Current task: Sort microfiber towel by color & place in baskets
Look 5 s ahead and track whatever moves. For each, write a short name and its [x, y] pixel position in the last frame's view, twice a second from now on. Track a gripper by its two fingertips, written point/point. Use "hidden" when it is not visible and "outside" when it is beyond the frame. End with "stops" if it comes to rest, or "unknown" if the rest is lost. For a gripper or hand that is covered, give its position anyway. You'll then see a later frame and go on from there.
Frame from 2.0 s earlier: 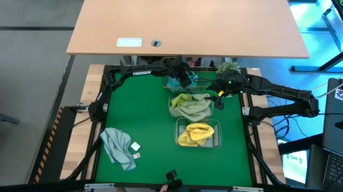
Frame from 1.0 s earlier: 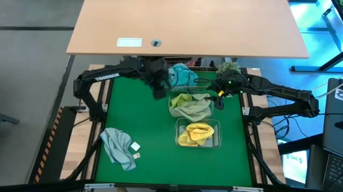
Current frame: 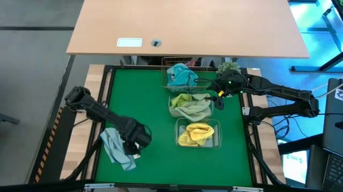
light blue microfiber towel: [118, 148] [118, 148] [118, 148] [118, 148] [118, 147] [119, 148] [120, 148] [133, 149] [146, 139] [167, 111] [187, 76]
robot's left gripper: [126, 136]/[128, 143] [114, 138]/[115, 145] [116, 140]/[115, 147] [117, 139]/[117, 144] [117, 139]/[118, 141] [119, 140]/[119, 141] [120, 140]/[120, 142] [131, 141]/[131, 142] [137, 141]/[137, 142] [158, 107]/[158, 108] [179, 65]/[180, 66]
robot's right gripper: [205, 98]/[206, 90] [205, 98]/[206, 90] [205, 98]/[206, 90] [205, 106]/[204, 98] [211, 104]/[211, 96] [220, 106]/[220, 97] [224, 101]/[225, 92] [218, 105]/[218, 97] [217, 106]/[217, 97] [215, 107]/[215, 99] [216, 111]/[214, 103]

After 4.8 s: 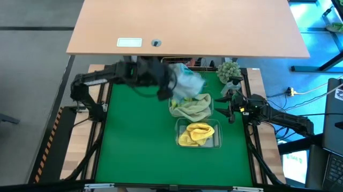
light blue microfiber towel: [186, 83] [189, 67] [187, 70] [185, 72] stops
robot's left gripper: [172, 78]/[173, 79] [181, 60]/[182, 61] [182, 64]/[182, 65] [181, 73]/[182, 74] [178, 73]/[181, 75] [181, 68]/[184, 70] [183, 65]/[185, 68] [166, 61]/[167, 66] [140, 67]/[140, 73] [140, 83]/[140, 89] [136, 94]/[136, 100]

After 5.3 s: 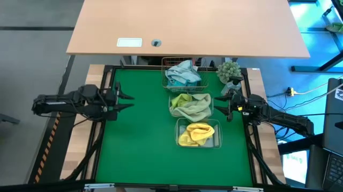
robot's left gripper: [135, 99]/[135, 104] [137, 106]/[137, 111] [137, 112]/[136, 116] [138, 112]/[136, 117] [138, 111]/[137, 116] [138, 111]/[137, 116] [138, 111]/[137, 116] [138, 111]/[137, 116] [137, 109]/[136, 114] stops

